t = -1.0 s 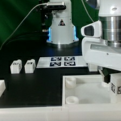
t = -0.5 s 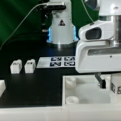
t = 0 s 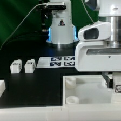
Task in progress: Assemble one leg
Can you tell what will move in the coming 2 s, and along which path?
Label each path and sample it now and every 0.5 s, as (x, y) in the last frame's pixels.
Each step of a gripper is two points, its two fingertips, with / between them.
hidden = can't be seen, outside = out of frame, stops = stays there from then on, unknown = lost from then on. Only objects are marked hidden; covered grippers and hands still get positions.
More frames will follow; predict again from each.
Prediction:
white table leg with tags: (119, 88) (118, 88) (117, 88) (115, 88) (114, 88)
robot gripper: (111, 87)/(120, 87) (111, 85)/(120, 91) (111, 84)/(118, 93) (111, 84)/(115, 93) (111, 83)/(112, 95)

